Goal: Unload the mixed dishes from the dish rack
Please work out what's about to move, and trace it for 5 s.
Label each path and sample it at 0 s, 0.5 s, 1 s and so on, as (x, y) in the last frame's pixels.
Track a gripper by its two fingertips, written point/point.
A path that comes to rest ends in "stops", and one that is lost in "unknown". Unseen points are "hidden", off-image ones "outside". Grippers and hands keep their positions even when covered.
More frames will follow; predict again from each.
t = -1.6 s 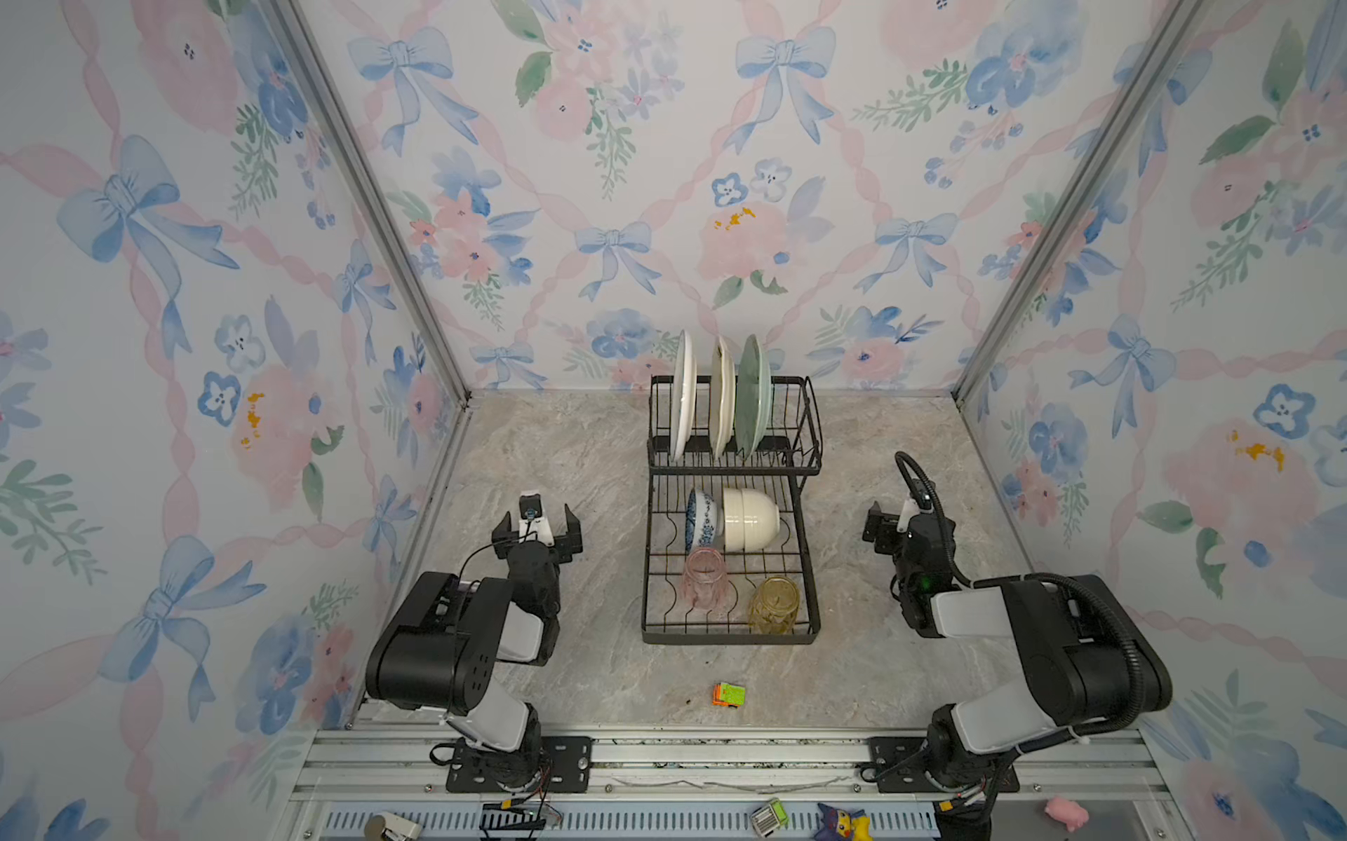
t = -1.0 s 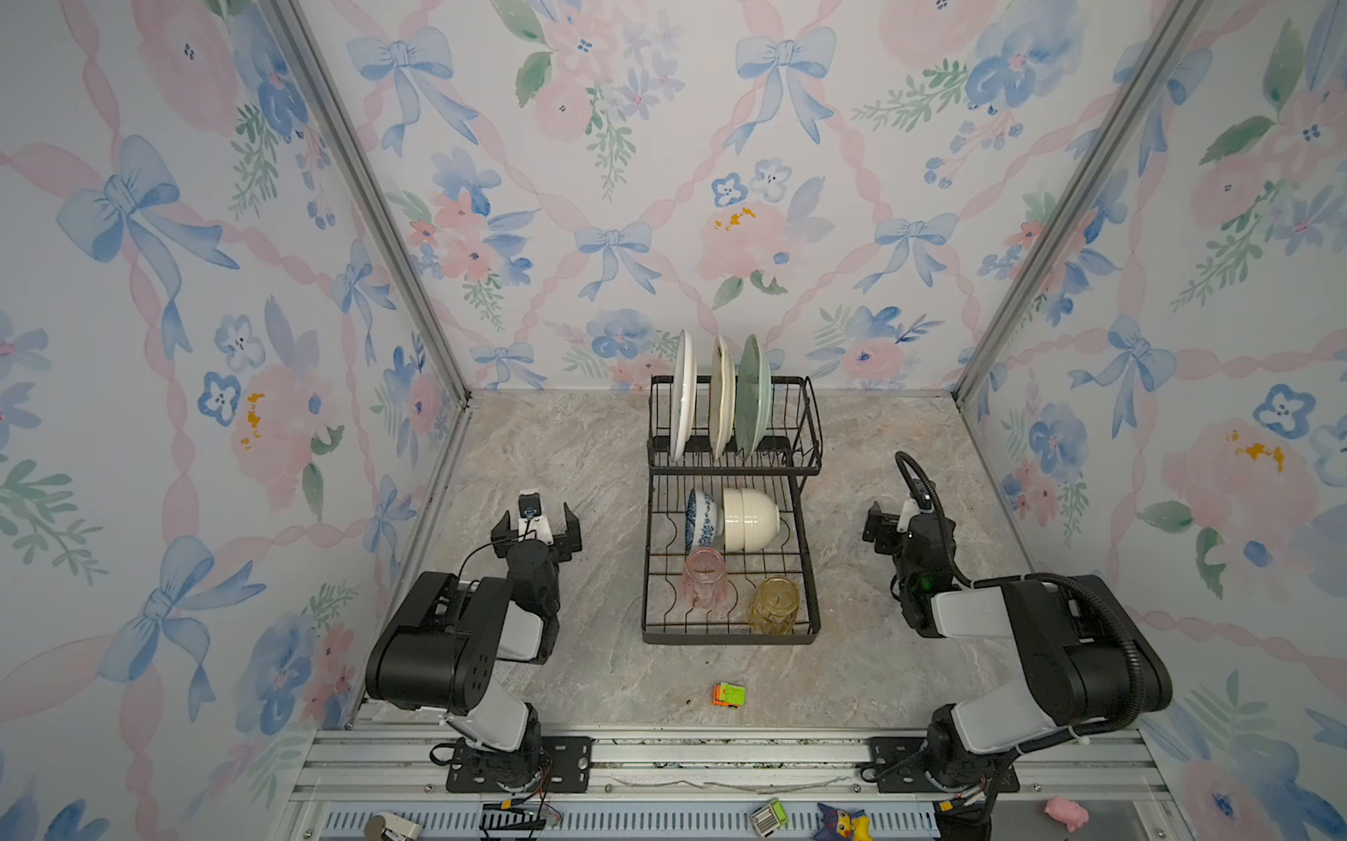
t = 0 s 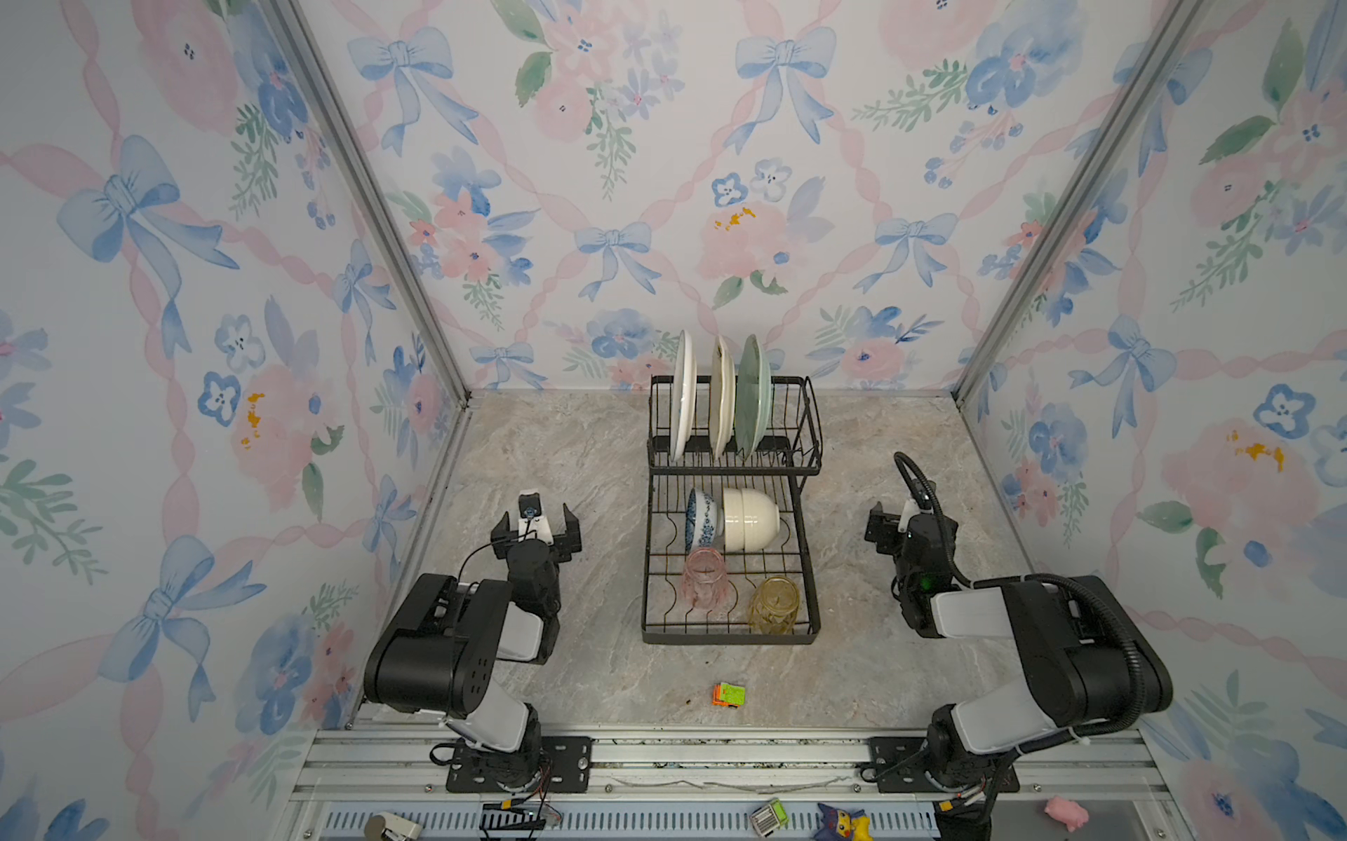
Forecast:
robot's left gripper: (511, 514)/(565, 508) (511, 492)/(567, 485) (519, 497)/(577, 488) (542, 523)/(598, 514) (572, 524)/(625, 521) (578, 528)/(630, 525) (578, 525)/(630, 523) (580, 526)/(631, 525) (576, 529)/(628, 527) (575, 546)/(630, 546) (583, 547)/(636, 546)
robot's right gripper: (878, 505)/(931, 513) (884, 500)/(939, 508) (913, 472)/(973, 490) (844, 530)/(898, 534) (770, 574)/(820, 563) (745, 593)/(797, 582) (745, 595)/(793, 588) (751, 599)/(801, 593) (755, 600)/(796, 597) (746, 593)/(786, 588) (749, 594)/(788, 589)

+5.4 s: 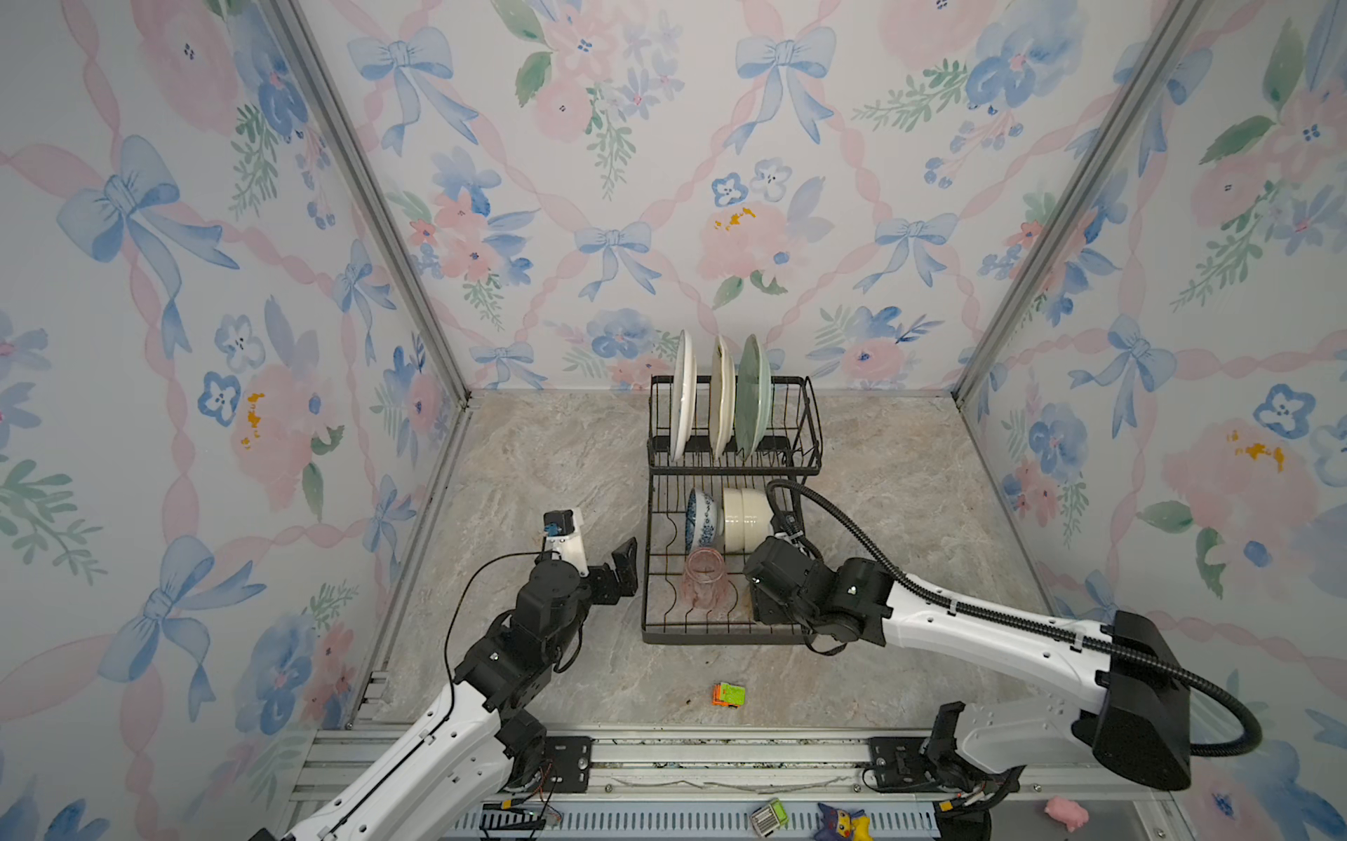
yellow translucent cup: (770, 601) (764, 582) (738, 549) (703, 522) (685, 510) (676, 509) (669, 507) (666, 505) (667, 500) (661, 498) (635, 499)
robot's left gripper: (580, 543)/(634, 542) (588, 546)/(641, 546) (614, 540)/(661, 546) (620, 542)/(662, 551) (650, 545)/(676, 552) (658, 537)/(677, 544) (668, 528)/(681, 534) (673, 528)/(682, 533) (662, 525)/(669, 528) (665, 524)/(669, 526) (644, 515)/(646, 515)
robot's right gripper: (753, 589)/(793, 584) (760, 576)/(799, 573) (737, 541)/(772, 539) (706, 512)/(737, 513) (693, 499)/(720, 502) (686, 500)/(712, 505) (680, 501)/(704, 506) (679, 496)/(702, 501) (674, 494)/(696, 500) (673, 488)/(695, 496) (669, 514)/(693, 519)

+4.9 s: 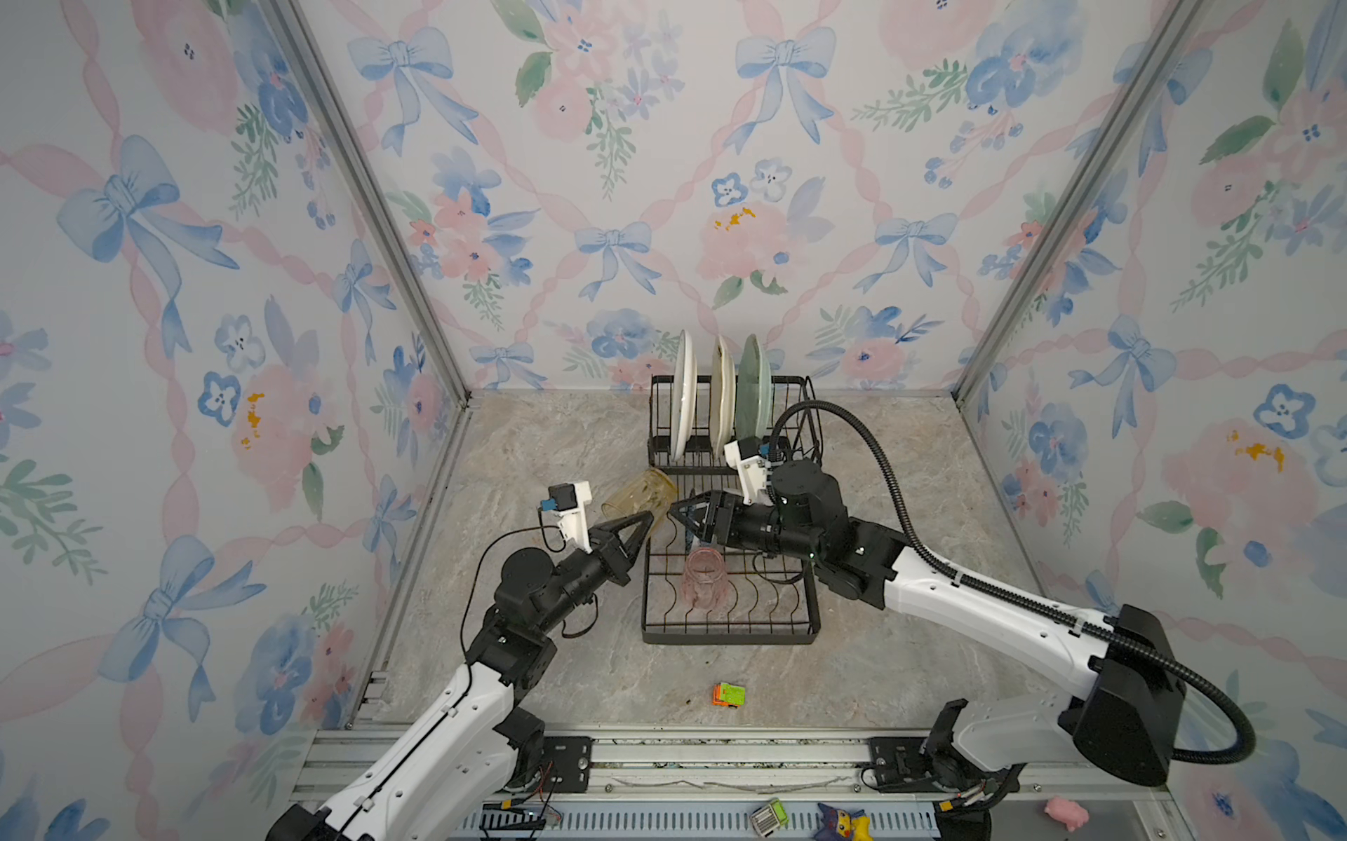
yellow translucent cup: (638, 498) (623, 502) (588, 509) (562, 511) hidden hidden hidden (564, 491) stops
robot's left gripper: (649, 516)/(650, 516) (637, 519)/(639, 519) (602, 518)/(604, 518) (574, 520)/(576, 519) (570, 521)/(573, 520) (567, 507)/(569, 506) (570, 499)/(578, 498) (550, 493)/(599, 484) (550, 465)/(601, 458) (548, 464)/(604, 457) (545, 499)/(603, 492)
robot's right gripper: (671, 508)/(693, 514) (672, 518)/(698, 521) (698, 525)/(744, 519) (722, 528)/(770, 518) (728, 536)/(776, 525) (725, 537)/(771, 526) (724, 539)/(770, 529) (726, 543)/(771, 533) (722, 541)/(767, 530) (712, 553)/(757, 541) (685, 581)/(730, 566)

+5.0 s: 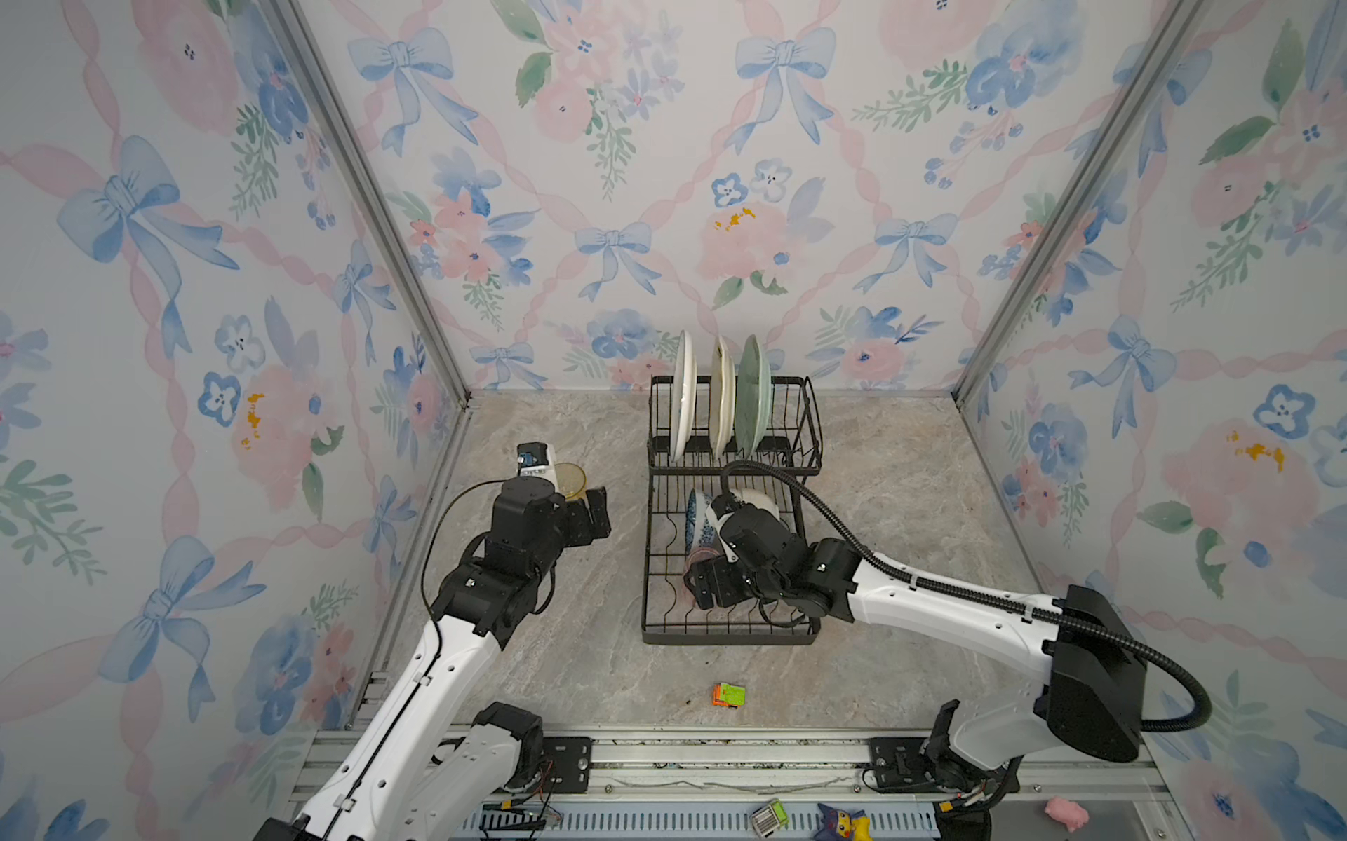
pink translucent cup: (705, 578) (705, 578) (705, 578) (705, 578) (699, 577) (694, 572) (695, 561) (701, 544) (705, 535) (705, 527) (705, 521)
robot's left gripper: (545, 499)/(603, 492) (546, 505)/(603, 497) (547, 505)/(604, 498) (550, 508)/(607, 500) (551, 510)/(608, 502) (556, 519)/(611, 512) (561, 521)/(615, 513) (570, 525)/(622, 519) (606, 527)/(649, 523) (631, 527)/(661, 522) (652, 527)/(673, 526)
robot's right gripper: (685, 581)/(730, 566) (681, 573)/(726, 559) (679, 583)/(724, 569) (676, 584)/(719, 570) (677, 575)/(715, 564) (675, 573)/(712, 563) (681, 553)/(718, 546) (694, 540)/(730, 536) (701, 533)/(736, 533) (705, 523)/(737, 526) (706, 516)/(735, 521)

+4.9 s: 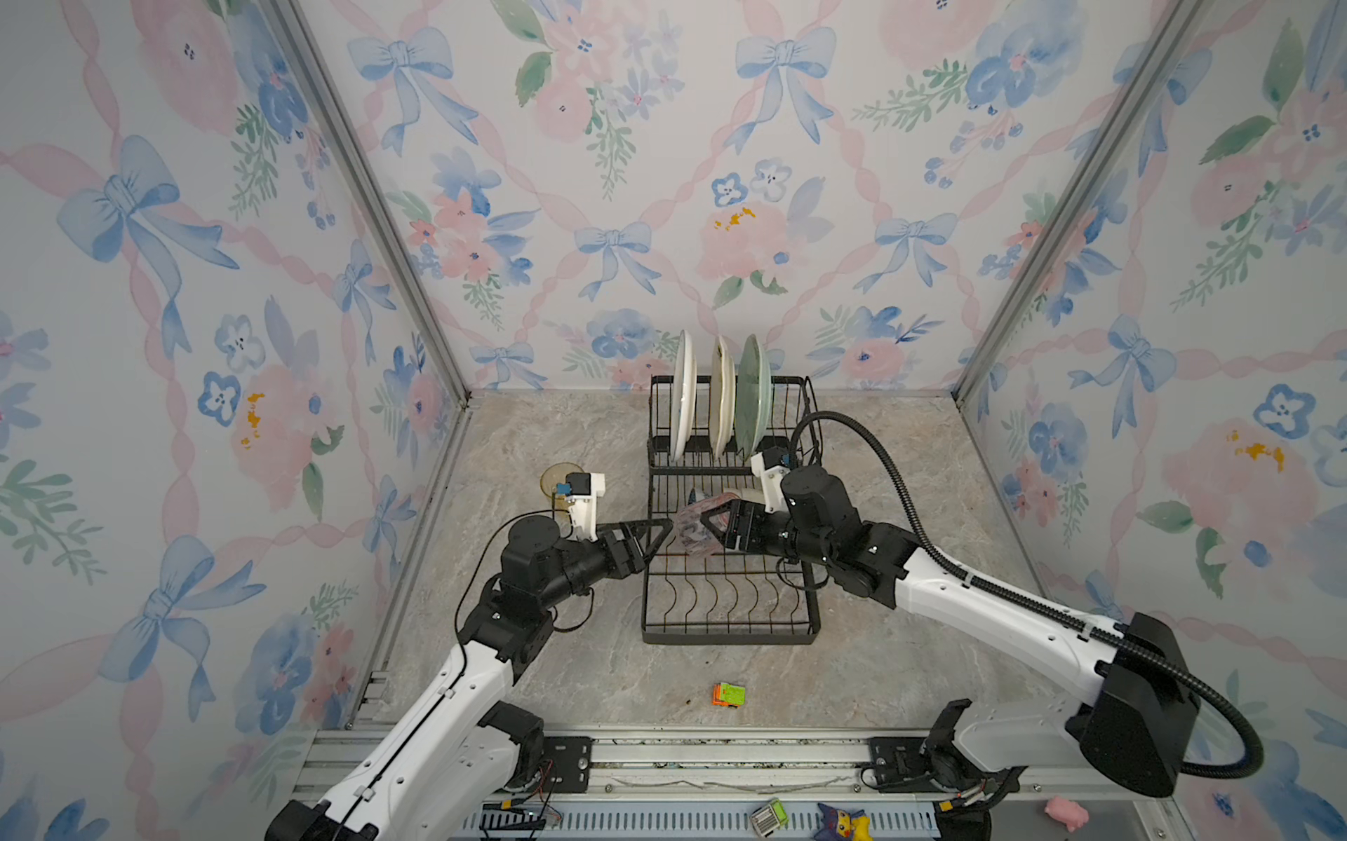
pink translucent cup: (705, 521) (706, 519) (706, 517) (705, 514) (703, 511) (699, 510) (694, 508) (690, 507) (685, 507) (668, 514) (622, 525)
robot's left gripper: (647, 526)/(670, 525) (668, 531)/(687, 531) (679, 532)/(697, 532) (686, 530)/(703, 530) (688, 524)/(702, 526) (689, 521)/(700, 524) (693, 520)/(700, 523) (696, 526)/(698, 527) (693, 524)/(694, 524) (680, 527)/(681, 527) (633, 525)/(635, 525)

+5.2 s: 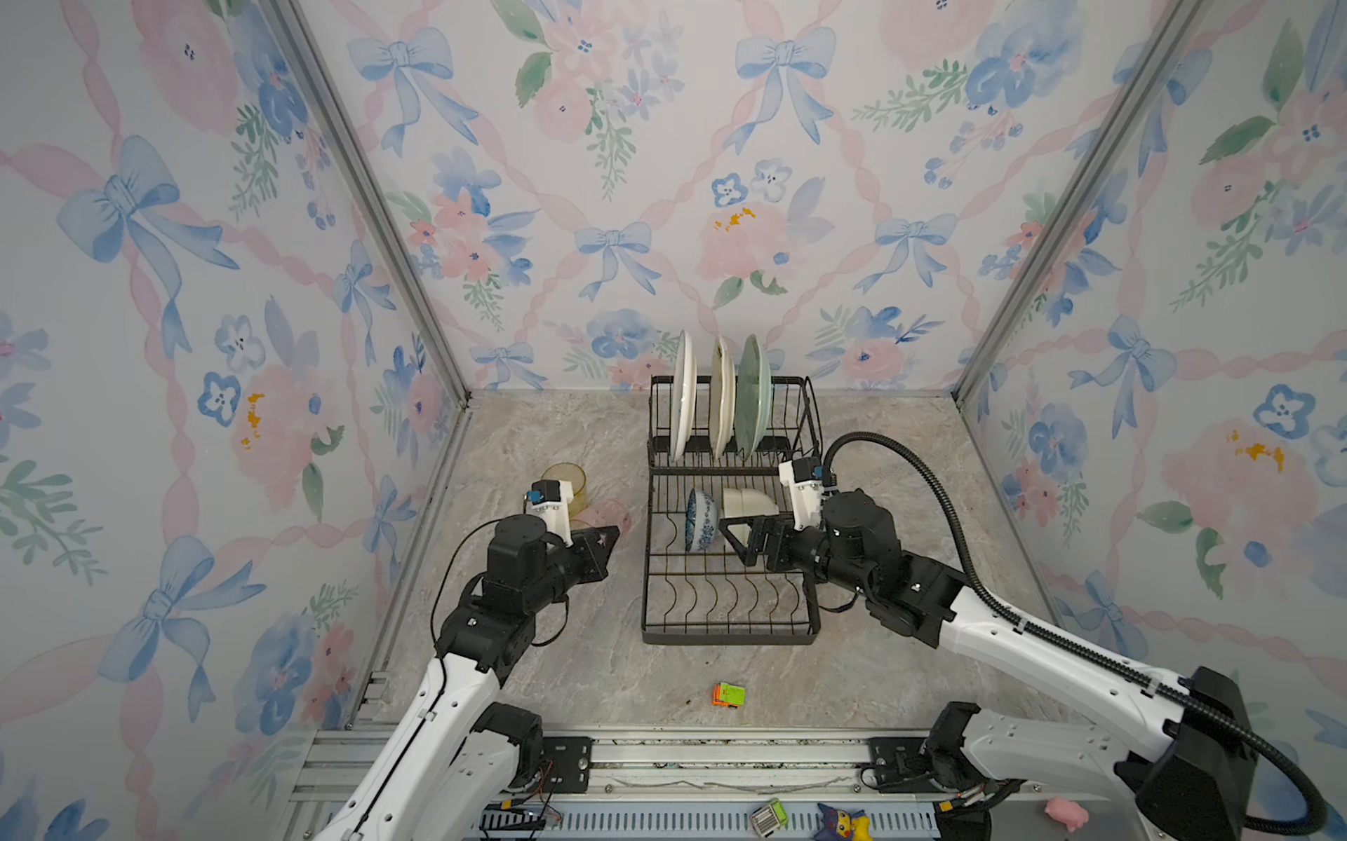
pink translucent cup: (598, 530) (551, 516) (526, 505) hidden hidden (511, 481) (511, 481) (511, 481) (511, 481) hidden hidden
robot's left gripper: (613, 532)/(615, 531) (573, 517)/(575, 516) (530, 489)/(533, 488) (527, 492)/(529, 491) (530, 476)/(532, 475) (530, 476)/(532, 475) (514, 476)/(535, 467) (500, 466)/(547, 447) (516, 467)/(565, 447) (547, 489)/(598, 472) (561, 493)/(609, 477)
robot's right gripper: (720, 524)/(758, 521) (772, 506)/(814, 500) (793, 503)/(839, 499) (805, 515)/(854, 508) (797, 522)/(845, 513) (797, 528)/(845, 520) (797, 528)/(846, 523) (791, 532)/(839, 529) (774, 539)/(822, 535) (755, 542)/(793, 536) (746, 547)/(785, 540)

